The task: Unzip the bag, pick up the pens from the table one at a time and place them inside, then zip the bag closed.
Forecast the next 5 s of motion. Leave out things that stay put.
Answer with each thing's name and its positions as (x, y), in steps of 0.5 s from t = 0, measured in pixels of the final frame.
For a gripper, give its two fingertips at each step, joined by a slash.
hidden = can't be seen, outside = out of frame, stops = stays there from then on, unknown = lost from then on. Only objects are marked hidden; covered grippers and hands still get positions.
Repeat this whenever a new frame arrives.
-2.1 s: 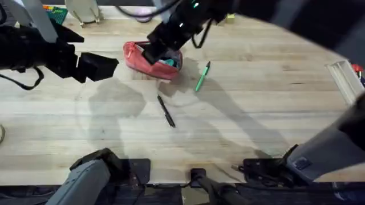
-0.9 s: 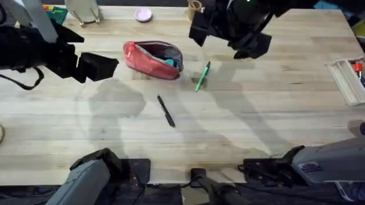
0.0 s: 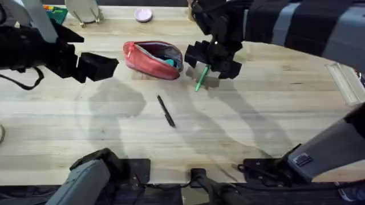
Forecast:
green pen: (202, 76) (202, 76) (205, 77) (206, 77) (200, 60) (193, 42) (183, 39) (170, 44) (158, 50) (157, 53) (156, 56)
robot's right gripper: (196, 65)/(219, 74) (193, 74)/(214, 82) (202, 77)/(209, 80) (207, 79)/(207, 79) (204, 70)/(204, 70) (196, 36)/(196, 36) (176, 38)/(176, 38) (166, 45)/(166, 45) (163, 53)/(163, 53) (163, 59)/(163, 59) (162, 58)/(162, 58)

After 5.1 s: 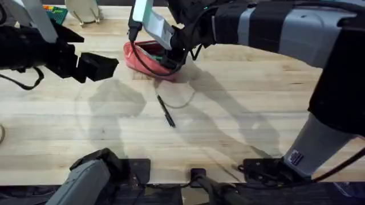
robot's right gripper: (161, 59)/(162, 55) (159, 69)/(164, 45) (163, 65)/(169, 39) (184, 71)/(197, 42) (174, 80)/(197, 57) (157, 94)/(190, 75) (153, 95)/(186, 78) (156, 105)/(184, 90) (156, 110)/(180, 96) (153, 110)/(176, 97) (153, 113)/(176, 100)

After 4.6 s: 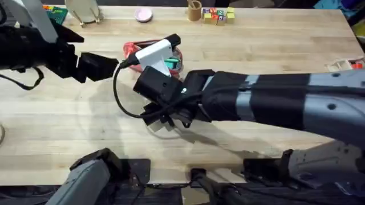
black pen: (166, 111) (167, 111) (169, 110) (170, 110) (172, 97) (173, 61) hidden hidden hidden hidden hidden
robot's right gripper: (154, 111)/(176, 98) (155, 112)/(176, 100) (165, 106)/(170, 103) (167, 104)/(167, 104) (168, 93)/(168, 93) (174, 57)/(174, 57) (169, 44)/(169, 44) (163, 50)/(164, 50) (156, 52)/(156, 52) (160, 52)/(160, 52) (159, 56)/(159, 56)

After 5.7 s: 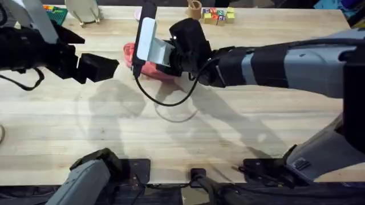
robot's left gripper: (85, 41)/(115, 59) (85, 41)/(115, 59) (86, 41)/(115, 59) (83, 39)/(113, 59) (80, 41)/(104, 64) (81, 48)/(100, 68) stops
robot's right gripper: (157, 57)/(157, 54) (155, 67)/(161, 41) (153, 63)/(161, 37) (153, 57)/(165, 29) (159, 48)/(178, 23) (158, 45)/(180, 26) (164, 52)/(190, 45) (136, 63)/(165, 61) (120, 53)/(152, 55) (109, 55)/(141, 59) (91, 42)/(125, 49)

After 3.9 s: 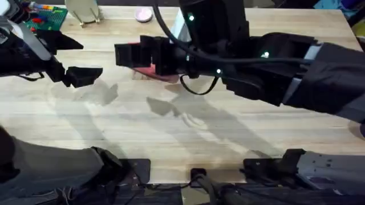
robot's right gripper: (123, 55)/(155, 57) (115, 55)/(146, 60) (89, 43)/(124, 50) (101, 42)/(133, 53) (110, 46)/(138, 59) (113, 45)/(138, 58) (117, 43)/(135, 54) (122, 45)/(136, 54) (126, 46)/(135, 52) (133, 48)/(133, 48) (131, 50)/(131, 50)

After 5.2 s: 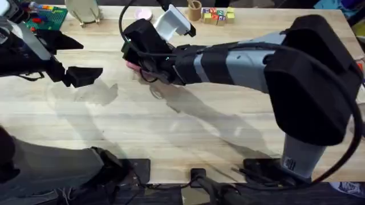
robot's left gripper: (84, 47)/(101, 67) (95, 38)/(110, 60) (112, 33)/(125, 55) (117, 34)/(129, 54) (125, 35)/(136, 55) (131, 45)/(131, 46) stops
robot's right gripper: (130, 50)/(130, 50) (130, 45)/(130, 45) (130, 44)/(130, 44) (130, 44)/(130, 44) (130, 44)/(130, 44) (130, 44)/(130, 44) (138, 44)/(138, 44) (145, 41)/(146, 41) (161, 41)/(161, 41) (178, 45)/(178, 45) (195, 54)/(195, 54)

